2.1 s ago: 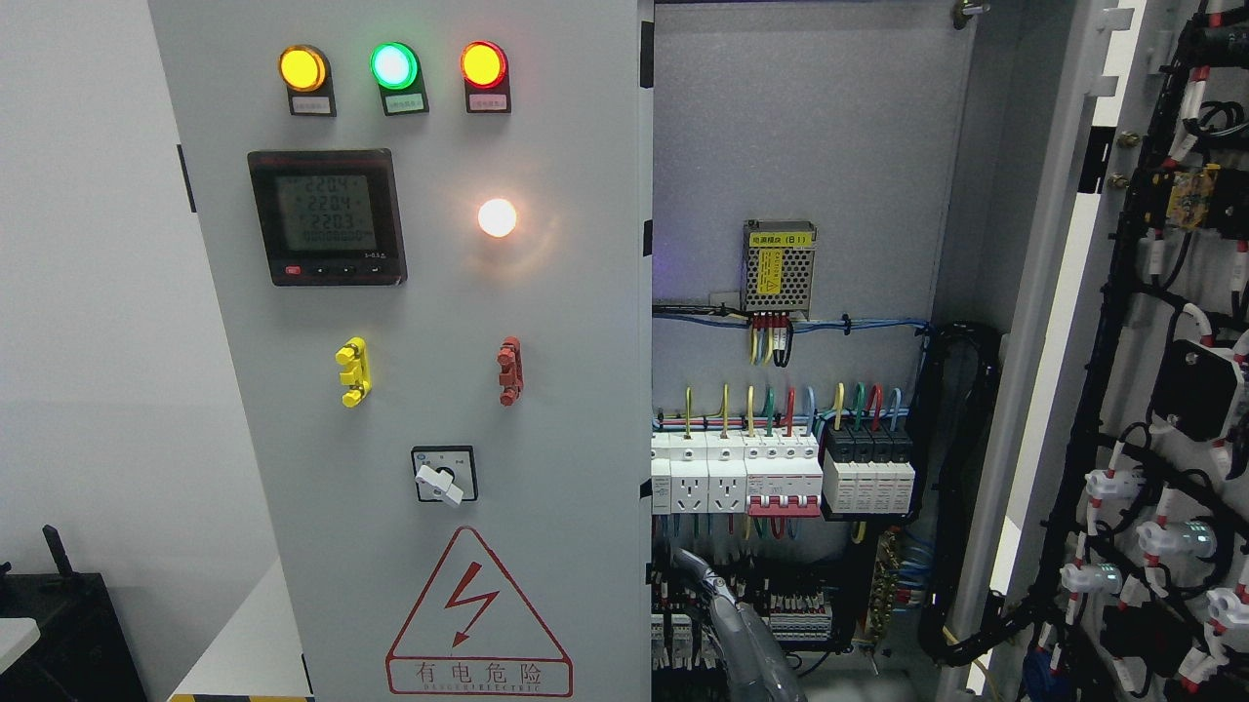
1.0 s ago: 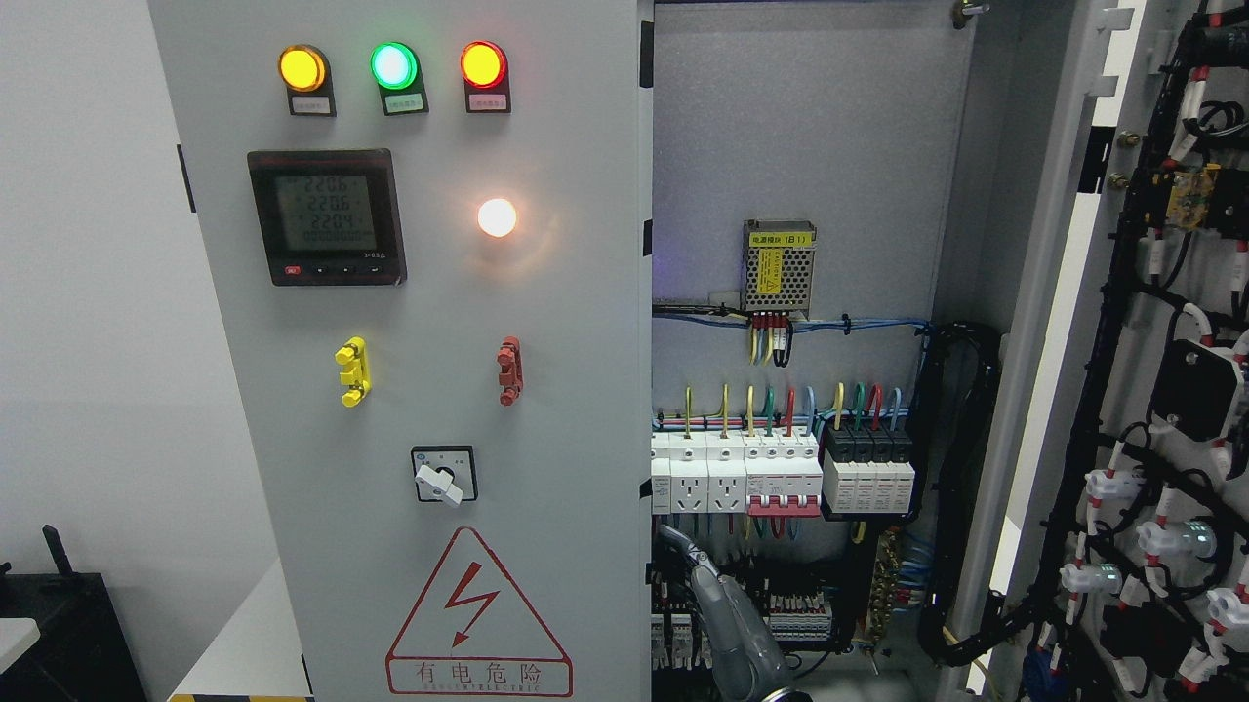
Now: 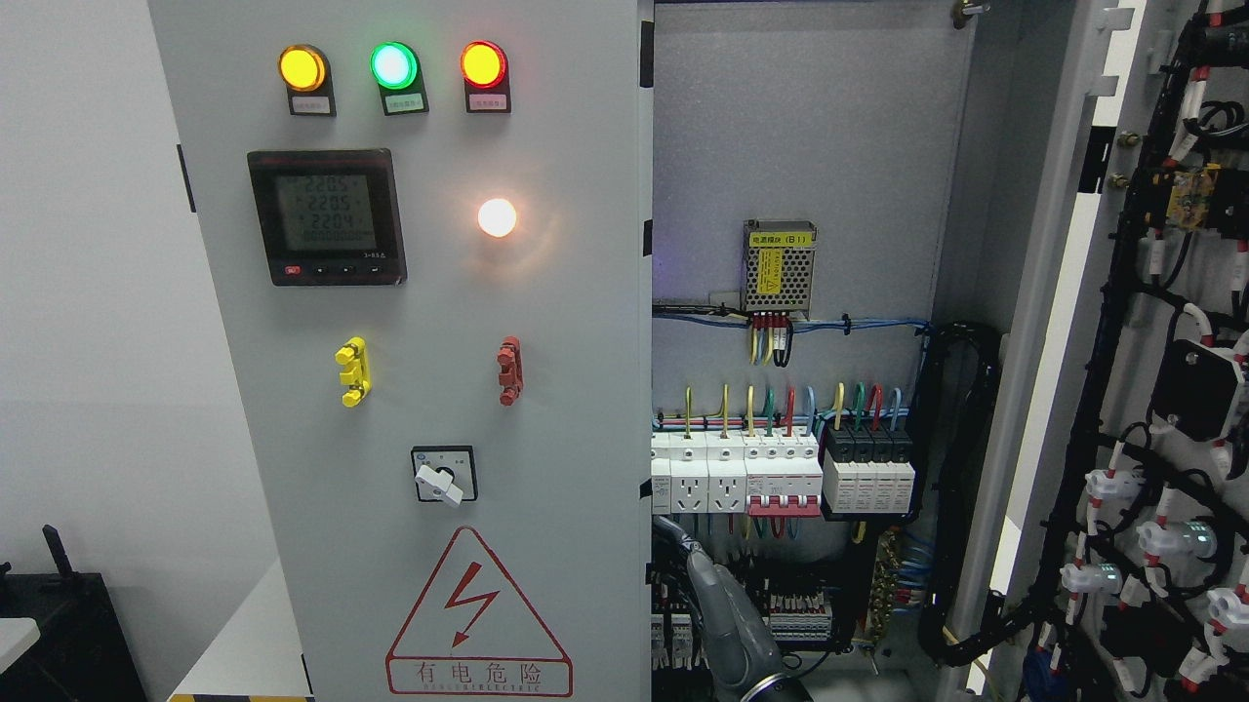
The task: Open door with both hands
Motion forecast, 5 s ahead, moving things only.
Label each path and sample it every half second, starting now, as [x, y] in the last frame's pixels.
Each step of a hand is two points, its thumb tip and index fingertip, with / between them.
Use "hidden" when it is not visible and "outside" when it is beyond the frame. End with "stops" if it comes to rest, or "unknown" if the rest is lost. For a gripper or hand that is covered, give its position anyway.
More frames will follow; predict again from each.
robot's right hand: [680, 528] [677, 529] [683, 525] [683, 522] [677, 525] [672, 522] [666, 523] [661, 524] [659, 522] stops

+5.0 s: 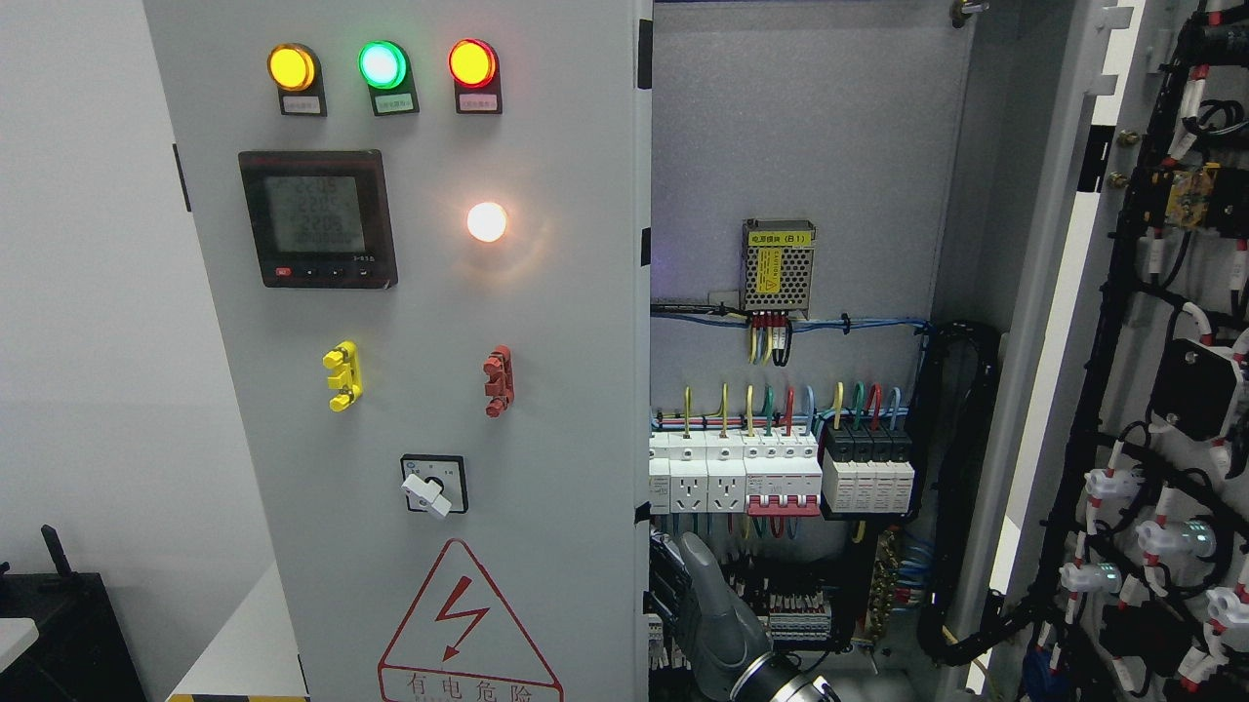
grey cabinet door with meter and indicator lights: [420, 341] [418, 343] [417, 344] [412, 346] [405, 349] [397, 352] [388, 354] [379, 357] [365, 359] [351, 360] [327, 362]
right robot hand: [685, 536]/[636, 523] [683, 542]/[634, 528] [677, 546]/[630, 534] [668, 554]/[623, 544] [655, 568]/[612, 560] [642, 587]/[599, 579] [631, 604]/[588, 597] [623, 620]/[578, 614] [605, 649]/[560, 645] [584, 676]/[539, 673] outside

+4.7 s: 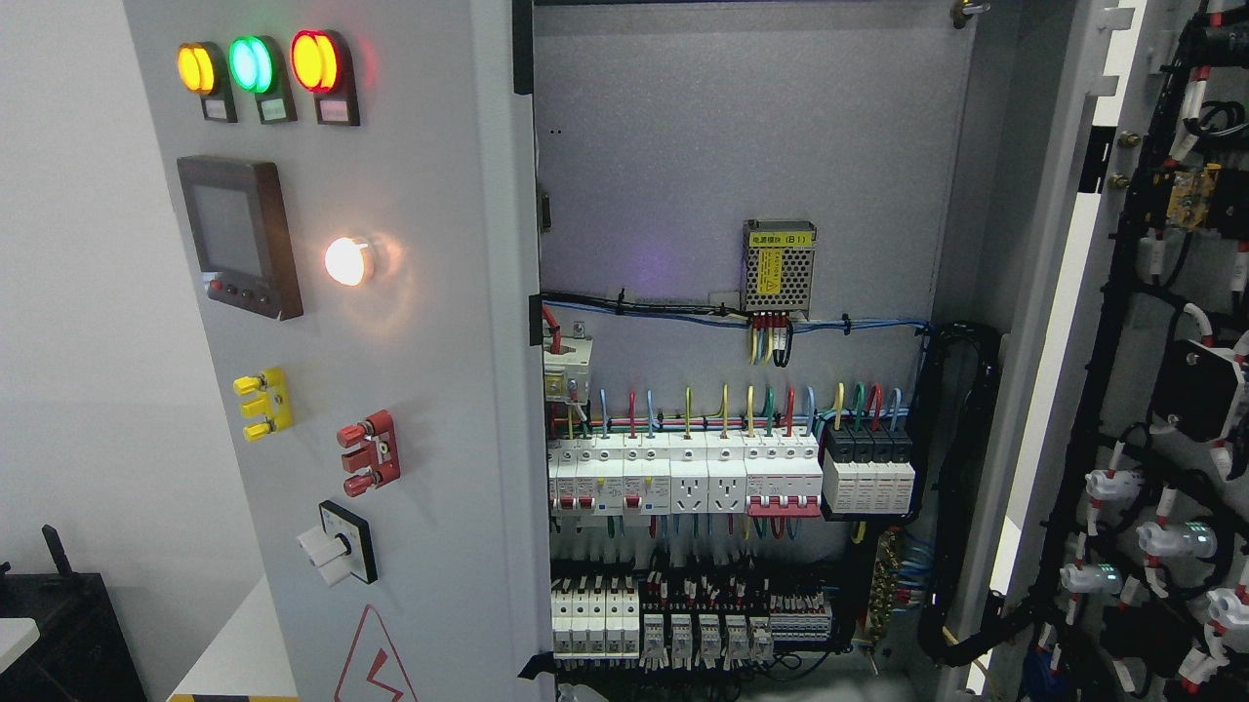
grey cabinet door with meter and indicator lights: [341, 361] [317, 363] [295, 365] [274, 365] [253, 366] [234, 367] [218, 367] [201, 367] [179, 367] [157, 367] [136, 367]
robot's right hand: [509, 669] [487, 691] outside outside outside outside outside outside outside outside outside

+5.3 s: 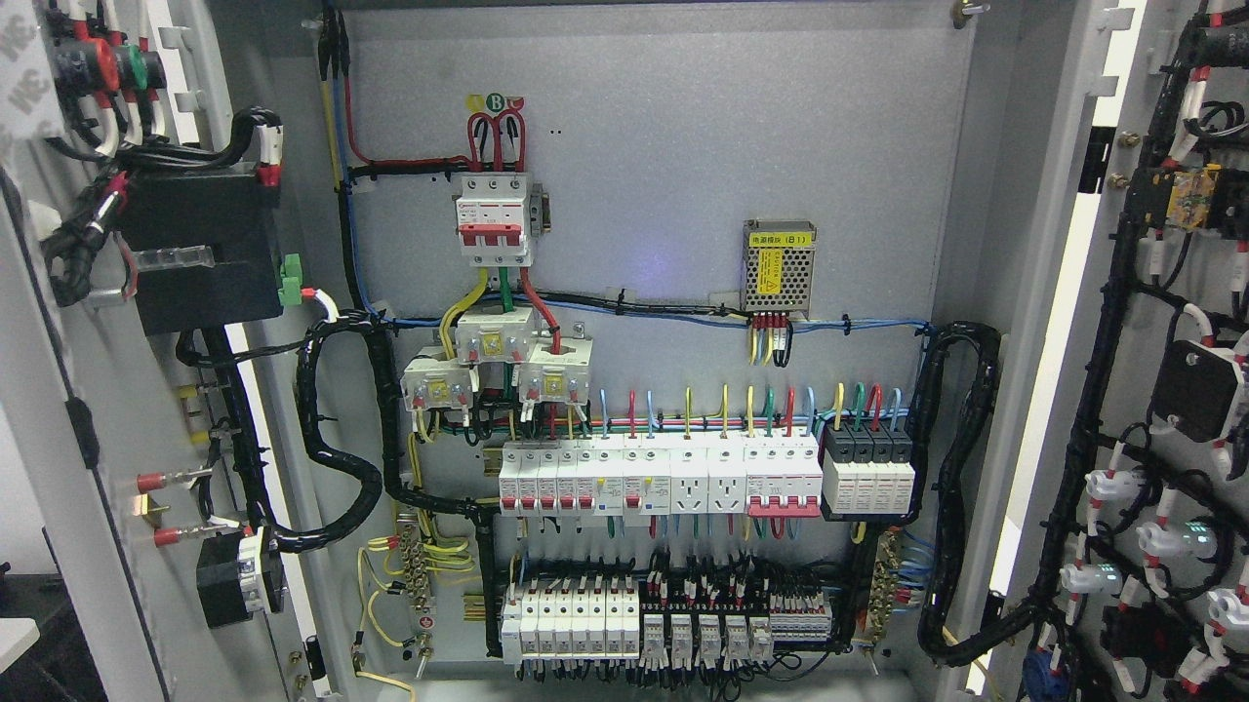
grey cabinet door with meter and indicator lights: [125, 367] [111, 371] [100, 371] stops

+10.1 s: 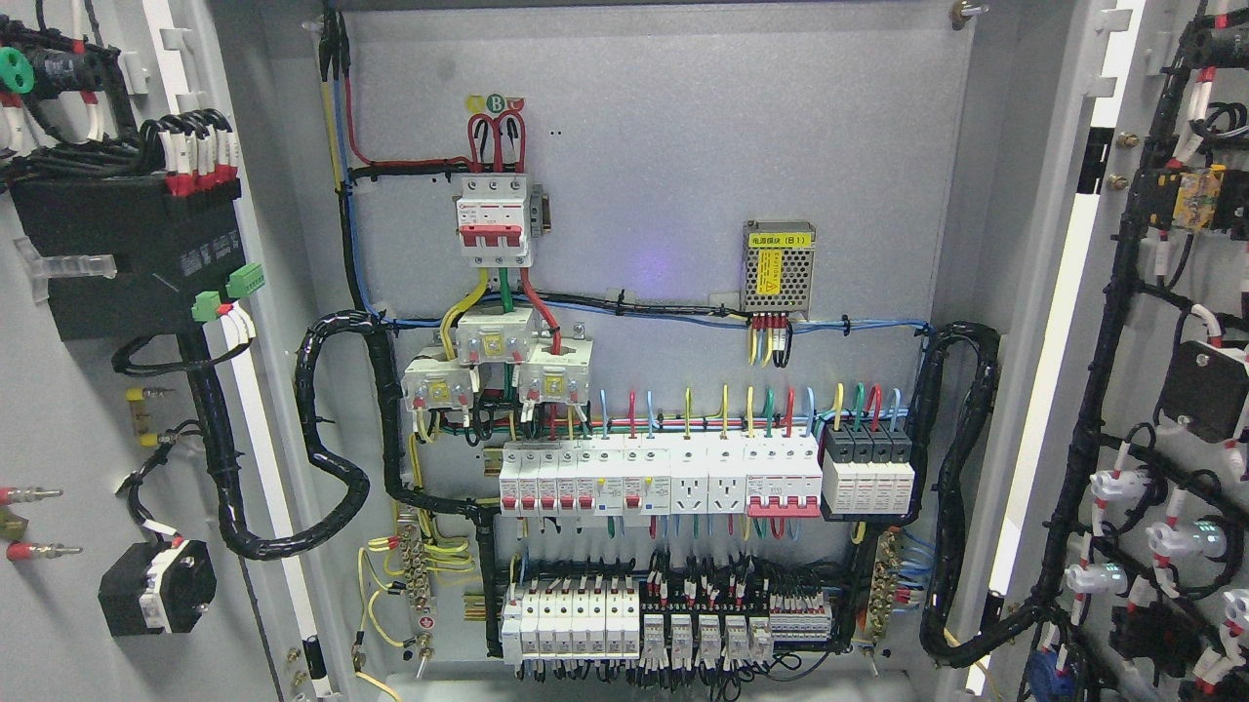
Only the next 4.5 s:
grey cabinet door with wired switches: [1159, 380] [1163, 380] [1167, 380] [1171, 380] [1175, 380] [1178, 379] [1182, 378] stops

